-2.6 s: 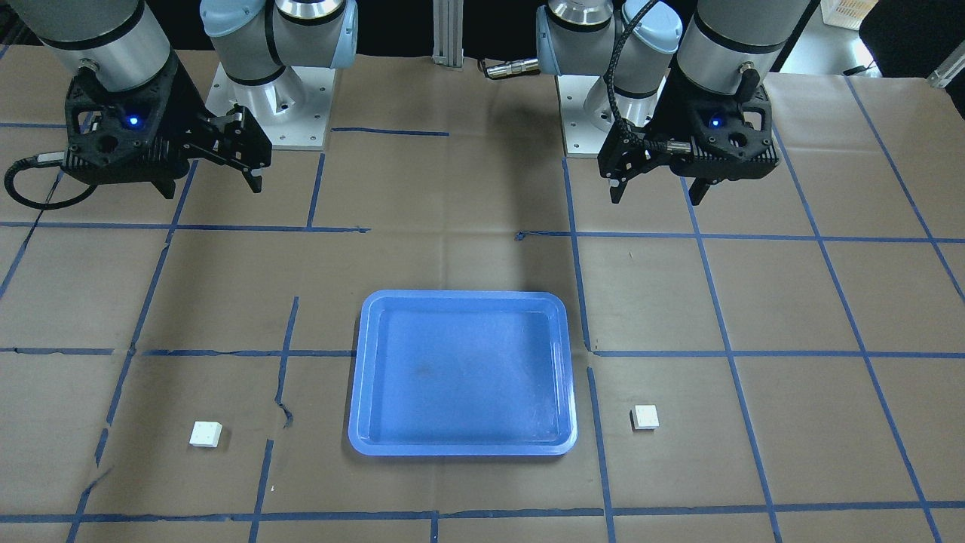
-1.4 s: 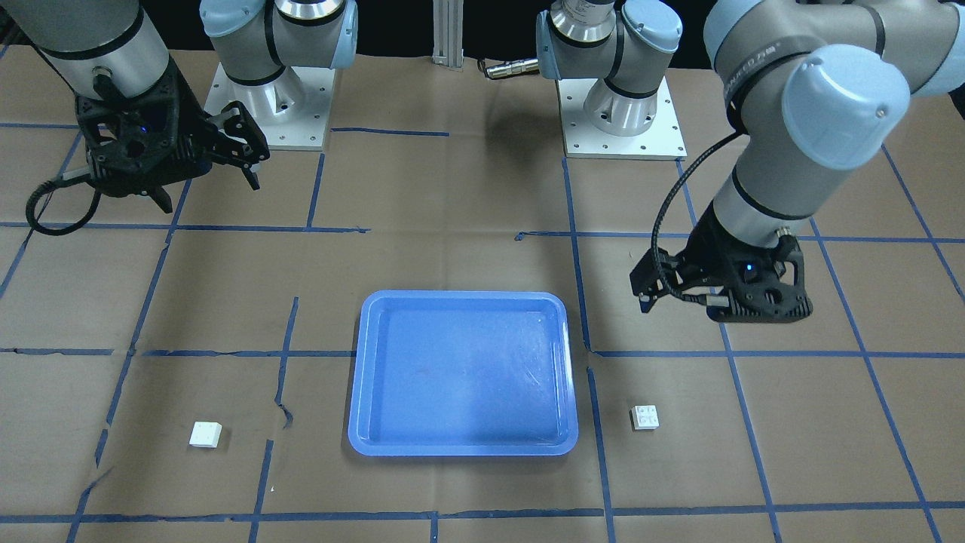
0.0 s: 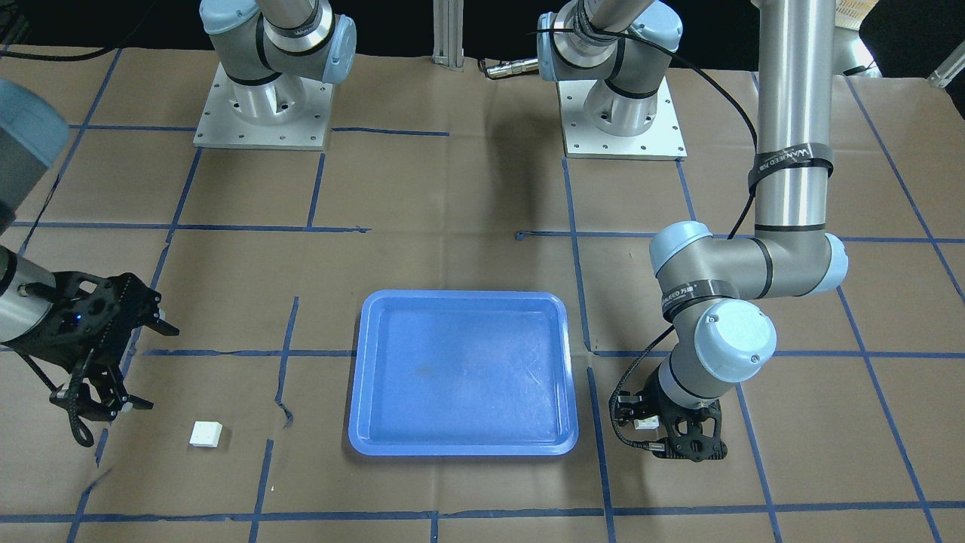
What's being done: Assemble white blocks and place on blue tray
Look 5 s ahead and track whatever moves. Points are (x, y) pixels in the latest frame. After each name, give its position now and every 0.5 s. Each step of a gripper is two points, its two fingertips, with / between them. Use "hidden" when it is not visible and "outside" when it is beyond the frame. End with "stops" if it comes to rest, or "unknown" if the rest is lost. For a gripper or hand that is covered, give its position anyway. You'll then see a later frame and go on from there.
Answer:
small white block: (207, 434) (207, 434) (207, 434) (207, 433) (207, 432) (205, 431) (196, 419) (186, 404) (199, 388) (271, 377) (365, 375)
small white studded block: (644, 418) (641, 416) (623, 410) (565, 391) (506, 372) (475, 363) hidden hidden hidden (473, 357) (473, 357)
robot's left gripper: (664, 420)/(620, 419) (653, 424)/(632, 424) (625, 404)/(602, 401) (536, 372)/(515, 363) (486, 366)/(473, 350) (470, 372)/(466, 353) (470, 370)/(468, 350) (466, 371)/(464, 343) (473, 376)/(467, 324) (522, 302)/(506, 246) (568, 212)/(538, 157)
robot's right gripper: (175, 334)/(149, 401) (194, 382)/(178, 445) (213, 389)/(202, 448) (213, 392)/(202, 450) (211, 396)/(199, 452) (210, 418)/(206, 440) (194, 421)/(188, 444) (184, 389)/(177, 413) (192, 380)/(184, 404) (274, 365)/(269, 388) (383, 363)/(377, 385)

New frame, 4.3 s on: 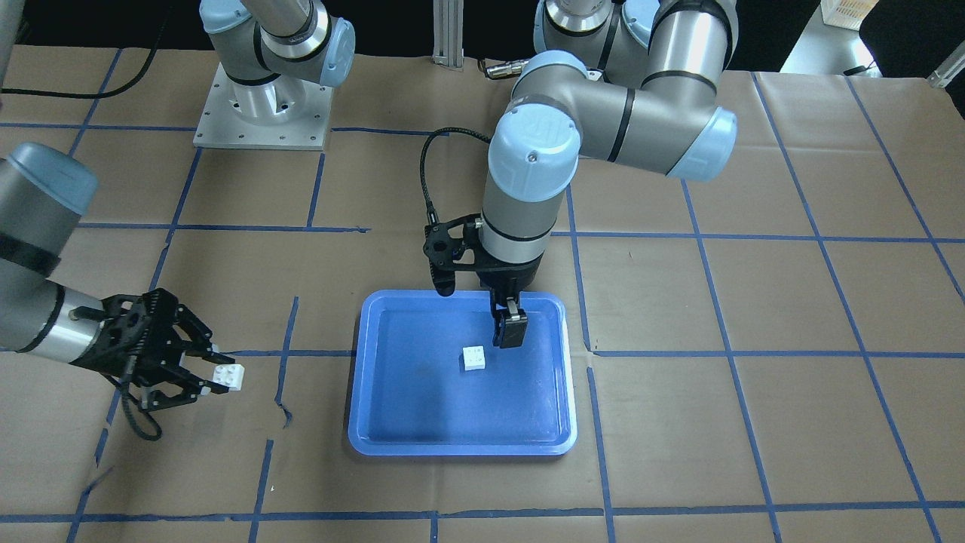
small white block: (228, 377) (343, 376) (397, 373) (439, 369) (448, 359) (453, 355) stops
robot's left gripper: (499, 341)/(487, 286) (554, 234)/(532, 178) (593, 198)/(541, 155) (641, 184)/(565, 170) (691, 177)/(613, 171) stops
robot's right gripper: (234, 368)/(228, 391) (346, 365)/(340, 387) (424, 361)/(420, 382) (445, 360)/(442, 379) (453, 350)/(450, 369) stops

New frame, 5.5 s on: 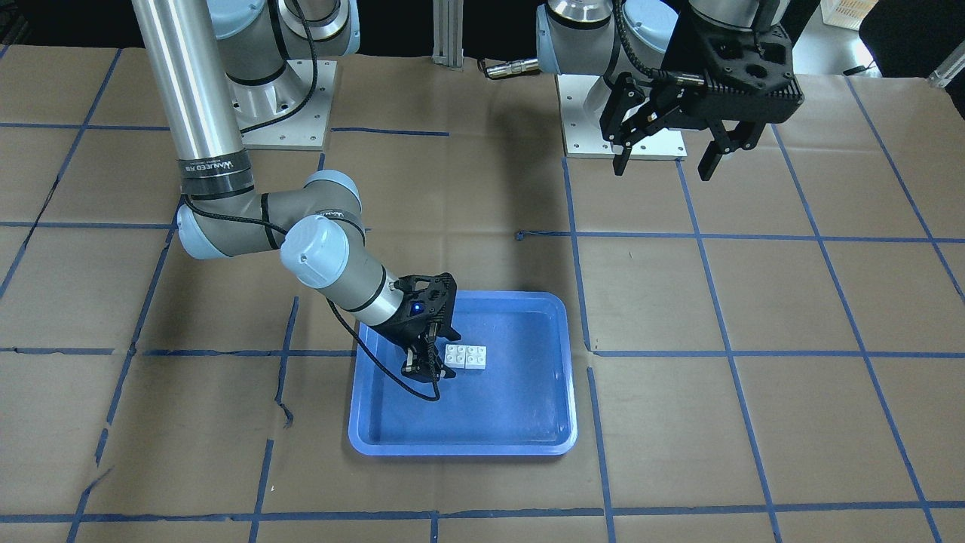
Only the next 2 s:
robot's right gripper: (458, 342)/(453, 373) (452, 338)/(440, 388) (415, 336)/(384, 385) (355, 304)/(300, 340) (286, 218)/(214, 226)

